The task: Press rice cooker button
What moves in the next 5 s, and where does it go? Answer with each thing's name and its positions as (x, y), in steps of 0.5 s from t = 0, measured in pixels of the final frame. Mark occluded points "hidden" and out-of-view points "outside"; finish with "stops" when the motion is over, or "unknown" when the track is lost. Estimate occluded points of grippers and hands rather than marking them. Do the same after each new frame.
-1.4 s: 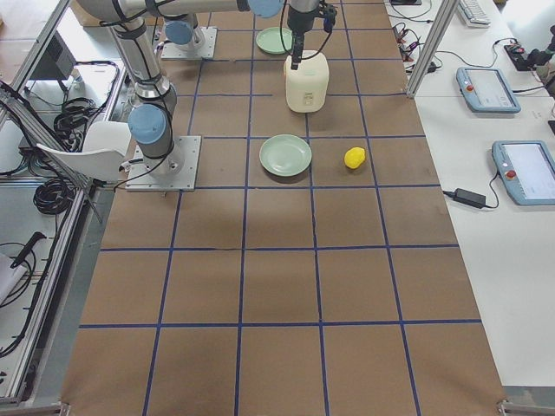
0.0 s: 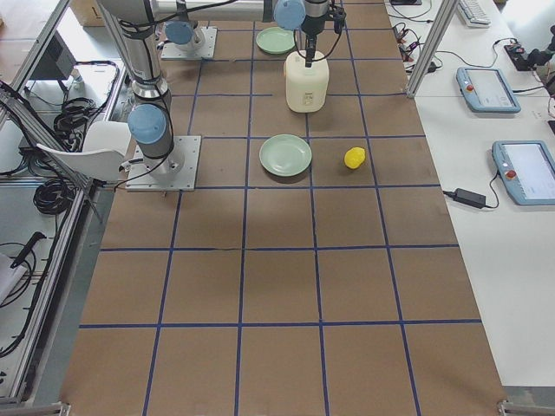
cream rice cooker lid: (307, 64) (307, 64) (307, 64) (307, 64) (307, 64) (307, 63) (307, 61) (307, 59) (307, 51) (306, 43) (306, 36)

